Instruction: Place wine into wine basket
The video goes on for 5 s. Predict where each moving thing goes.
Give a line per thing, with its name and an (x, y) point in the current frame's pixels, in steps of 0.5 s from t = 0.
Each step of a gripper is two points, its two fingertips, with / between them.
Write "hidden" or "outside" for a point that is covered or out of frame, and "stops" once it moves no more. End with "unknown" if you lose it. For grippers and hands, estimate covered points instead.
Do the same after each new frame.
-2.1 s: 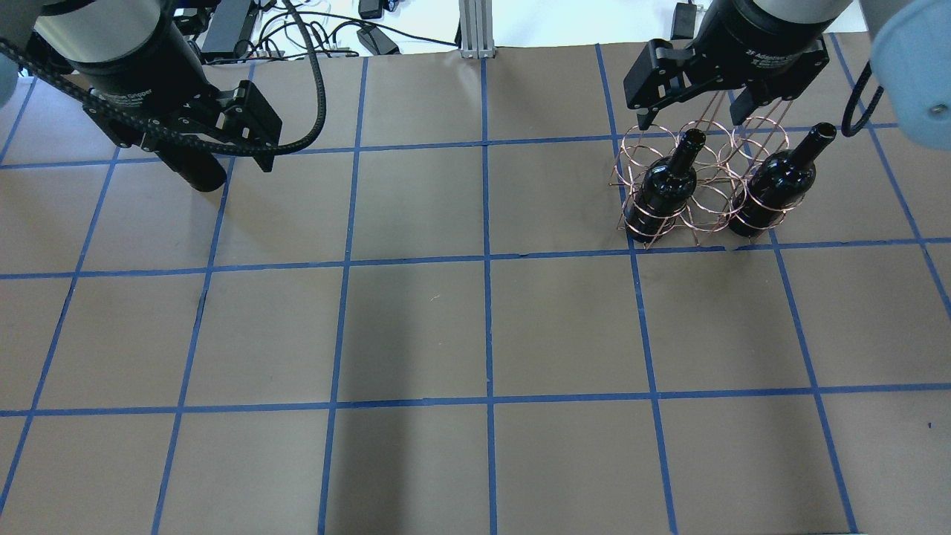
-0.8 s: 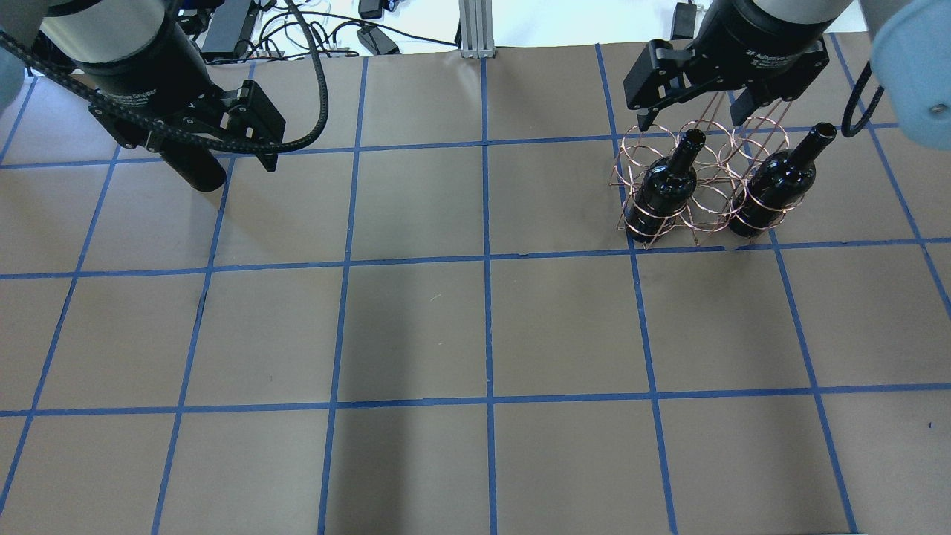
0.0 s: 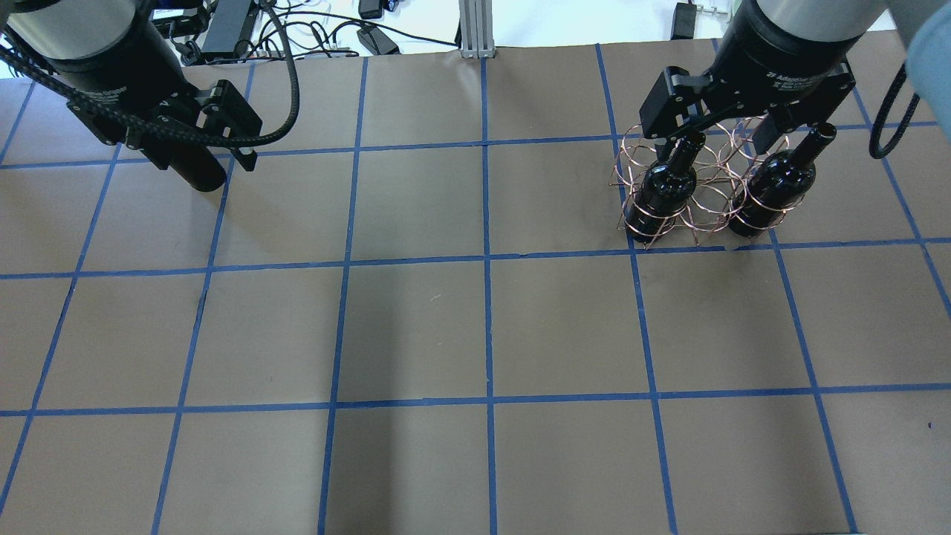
robot's left gripper: (172, 164)/(251, 164) (91, 133)/(171, 131) (2, 97)/(80, 96) (22, 89)/(89, 87) (58, 96)/(115, 89) (75, 91)/(129, 84) (94, 88)/(147, 81) (107, 93)/(158, 86) (114, 96)/(162, 90) (127, 102)/(161, 98) (133, 102)/(156, 99)

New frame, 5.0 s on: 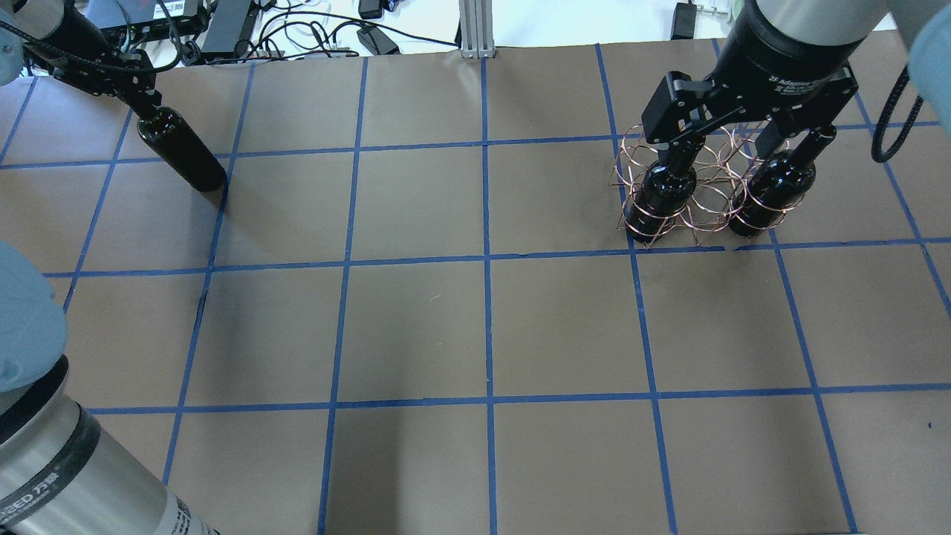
dark wine bottle: (175, 143) (178, 144) (194, 138) (219, 127) (302, 151) (375, 191) (437, 236) (458, 242) stops
robot's left gripper: (134, 102)/(156, 100) (137, 103)/(154, 101) (133, 96)/(150, 95) (172, 79)/(191, 77) (266, 105)/(286, 102) (358, 149)/(379, 145) (415, 196)/(436, 194) (434, 200)/(436, 200) (423, 185)/(423, 185) (359, 164)/(364, 164) (265, 153)/(316, 147)
robot's right gripper: (662, 158)/(753, 152) (663, 157)/(753, 152) (662, 157)/(753, 152) (662, 158)/(752, 152) (662, 159)/(752, 153) (662, 159)/(752, 153) (662, 158)/(752, 153) (662, 158)/(752, 152) (662, 159)/(752, 153) (656, 145)/(746, 141) (574, 130)/(659, 131)

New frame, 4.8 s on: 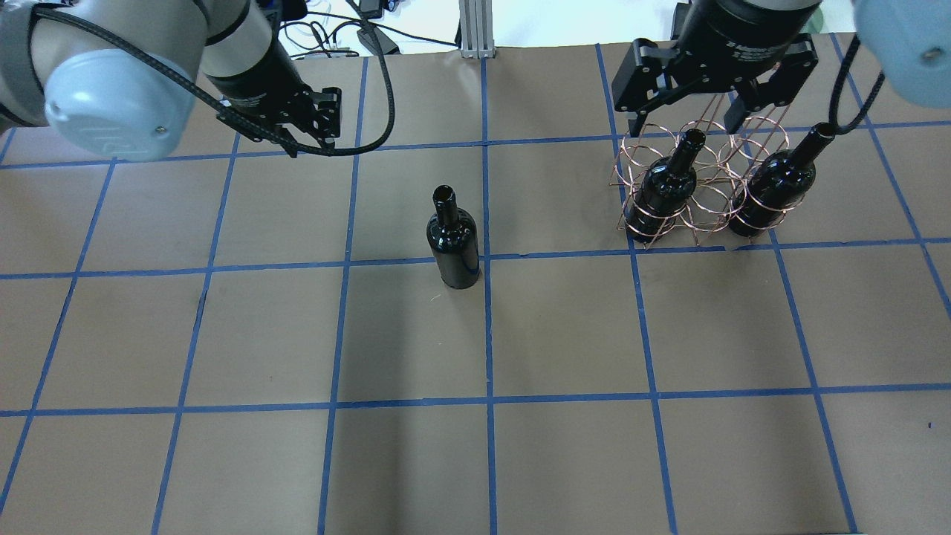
dark wine bottle: (453, 241) (453, 241) (453, 241) (453, 241) (453, 241) (454, 240) (455, 238) (457, 236) (508, 229) (625, 216) (689, 190)
robot's left gripper: (306, 153)/(329, 151) (224, 160)/(290, 148) (137, 164)/(209, 149) (111, 171)/(187, 156) (130, 167)/(203, 149) (129, 169)/(203, 149) (128, 167)/(203, 147) (152, 173)/(229, 159) (172, 177)/(250, 169) (178, 174)/(256, 168) (183, 171)/(261, 167)
robot's right gripper: (633, 130)/(721, 128) (505, 139)/(585, 140) (440, 157)/(513, 157) (431, 180)/(498, 179) (429, 199)/(492, 199) (427, 205)/(485, 204) (429, 213)/(470, 211) (439, 214)/(461, 213) (460, 194)/(483, 194) (597, 168)/(623, 167) (770, 159)/(796, 152)

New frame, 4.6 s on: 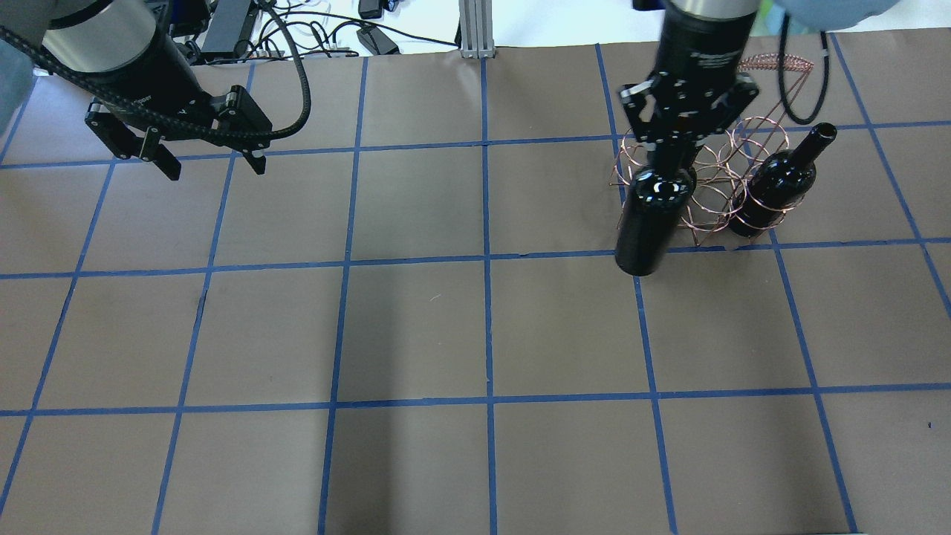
dark wine bottle: (654, 213) (701, 182) (746, 153) (746, 145) (746, 137) (739, 147) (733, 159) (725, 181) stops
robot's right gripper: (648, 164)/(675, 162) (782, 155)/(808, 147) (764, 104)/(789, 99) (768, 91)/(793, 83) (761, 93)/(786, 86) (752, 102)/(775, 95) (740, 111)/(762, 103) (726, 120)/(751, 112) (728, 105)/(793, 82) (759, 106)/(842, 82) (723, 115)/(813, 99)

